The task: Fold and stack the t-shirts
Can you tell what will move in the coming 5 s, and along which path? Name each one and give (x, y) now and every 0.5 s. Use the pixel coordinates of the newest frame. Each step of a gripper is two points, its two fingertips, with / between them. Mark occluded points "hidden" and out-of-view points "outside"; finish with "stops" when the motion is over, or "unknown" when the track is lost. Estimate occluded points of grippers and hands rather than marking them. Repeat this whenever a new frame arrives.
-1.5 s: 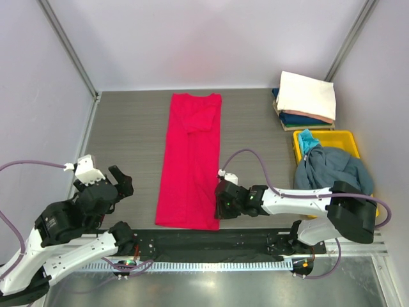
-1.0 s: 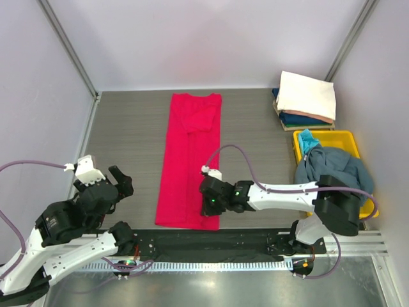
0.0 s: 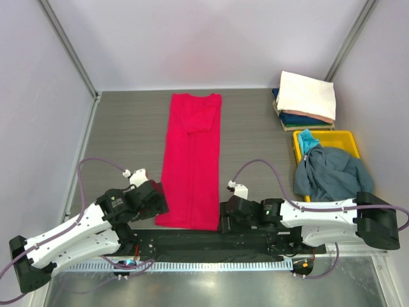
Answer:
red t-shirt: (191, 164) (191, 164) (191, 164) (191, 164) (191, 164) (193, 163) (195, 157) (195, 146) (195, 140) stops
robot's left gripper: (146, 213)/(167, 206) (151, 227)/(164, 219) (153, 229)/(162, 223) (152, 221)/(166, 212) (153, 220)/(163, 214) (167, 217)/(168, 217) (173, 206)/(173, 206) (167, 172)/(167, 172) (172, 155)/(172, 155) (170, 138)/(175, 135) (155, 155)/(167, 146)
robot's right gripper: (218, 228)/(232, 226) (213, 227)/(223, 227) (215, 229)/(220, 230) (218, 229)/(219, 229) (220, 228)/(220, 228) (223, 226)/(223, 226) (225, 214)/(225, 214) (223, 162)/(223, 162) (222, 146)/(222, 146) (212, 131)/(225, 132) (223, 148)/(238, 151)

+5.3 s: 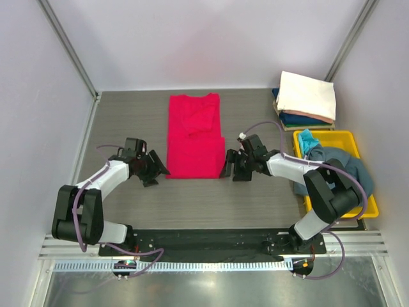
red t-shirt: (195, 138) (195, 138) (195, 139) (202, 153) (204, 158) (203, 154) (203, 147) (203, 145) (203, 145) (187, 156) (232, 139)
robot's left gripper: (158, 181)/(169, 173) (163, 179)/(171, 171) (174, 177)/(174, 177) (180, 189)/(180, 188) (176, 182)/(176, 182) (173, 150)/(174, 149) (173, 124)/(180, 118) (158, 145)/(174, 134) (139, 175)/(158, 167) (130, 181)/(151, 173) (122, 176)/(143, 167)
robot's right gripper: (220, 176)/(233, 179) (219, 174)/(222, 175) (222, 175)/(222, 175) (235, 181)/(235, 181) (239, 180)/(239, 180) (235, 150)/(236, 150) (222, 121)/(234, 125) (226, 132)/(242, 137) (216, 132)/(228, 136) (206, 149)/(206, 149) (244, 128)/(244, 128)

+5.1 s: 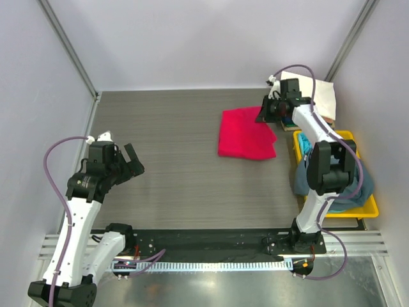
red t-shirt: (247, 134) (268, 103) (289, 86) (298, 84) (304, 84) (313, 84) (312, 91) (313, 93) (311, 97) stops
robot's right gripper: (256, 121)/(257, 121) (277, 88)/(278, 88) (302, 65)/(303, 65) (311, 63)/(312, 63) (310, 63)/(311, 63) (336, 65)/(337, 65) (332, 78)/(345, 83) (336, 79)/(352, 93) (301, 84)/(313, 95) (304, 89)/(316, 100) (305, 45)/(323, 53)

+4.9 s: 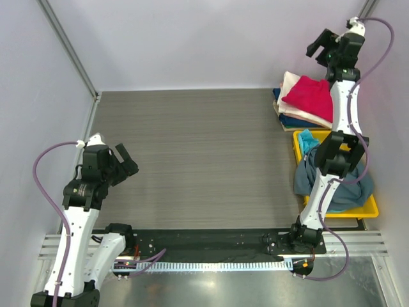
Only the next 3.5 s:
robot's right gripper: (308, 48)/(325, 57) (292, 82)/(308, 86) (301, 84)/(310, 86) (303, 83)/(303, 83) (298, 66)/(298, 66) (284, 68)/(300, 71) (291, 48)/(310, 53) (280, 111)/(295, 119)

